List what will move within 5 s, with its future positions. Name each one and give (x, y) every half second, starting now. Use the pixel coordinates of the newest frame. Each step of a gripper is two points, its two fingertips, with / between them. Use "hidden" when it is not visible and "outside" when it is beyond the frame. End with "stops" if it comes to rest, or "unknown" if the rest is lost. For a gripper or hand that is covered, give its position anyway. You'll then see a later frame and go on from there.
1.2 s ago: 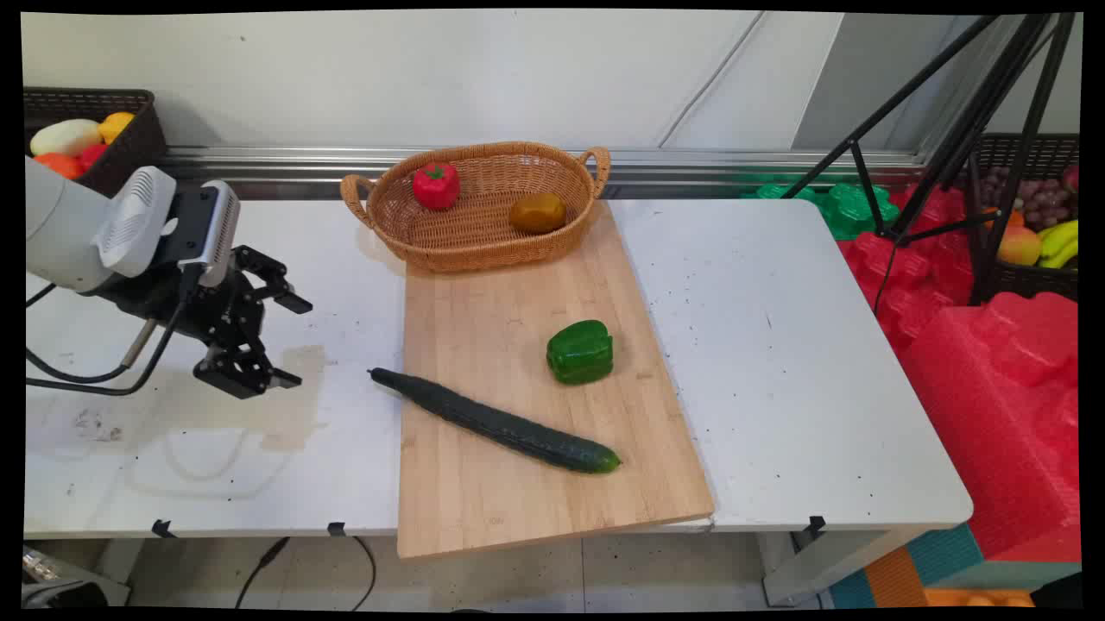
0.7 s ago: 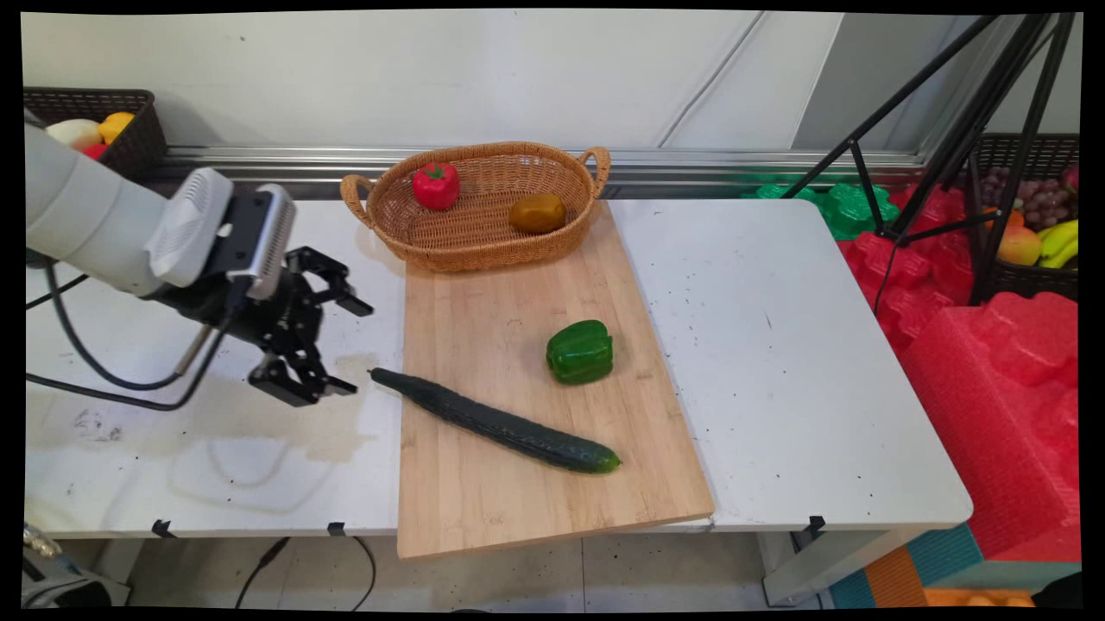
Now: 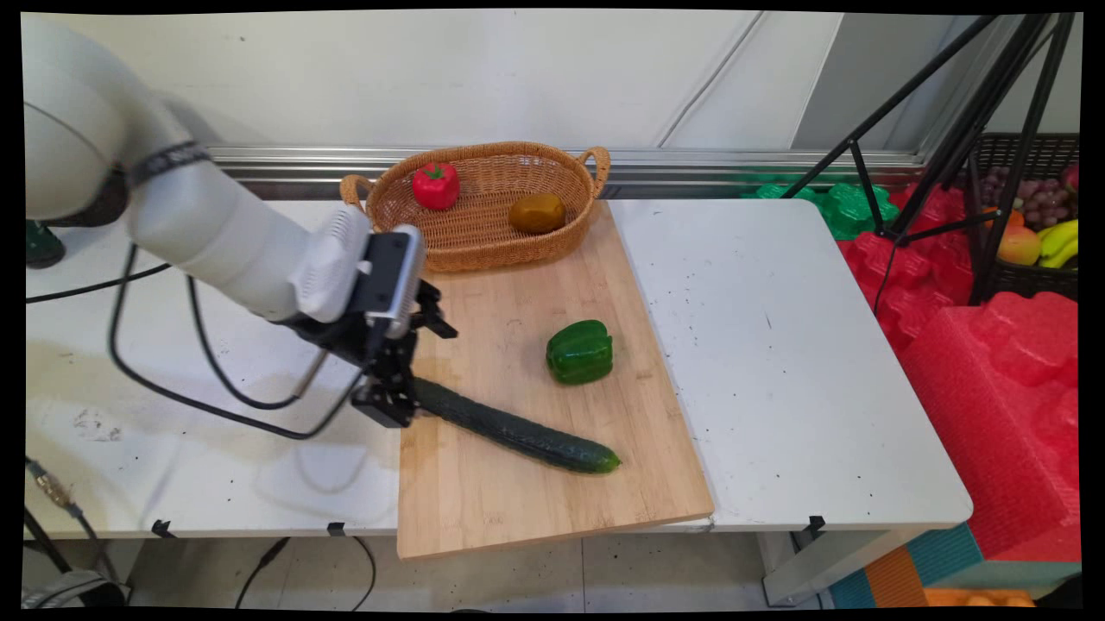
dark green cucumber: (494, 424) (494, 424) (494, 424) (497, 423) (505, 403) (503, 282) (500, 161) (490, 108) (488, 113) (491, 136) (495, 158)
black robot gripper: (456, 335)/(432, 412) (494, 367)/(474, 439) (510, 393)/(495, 454) (516, 407)/(506, 453) (522, 391)/(515, 425) (516, 269)/(518, 298) (509, 148)/(521, 172) (499, 91)/(513, 112) (498, 93)/(512, 113) (501, 115)/(515, 133) (505, 136)/(519, 153)

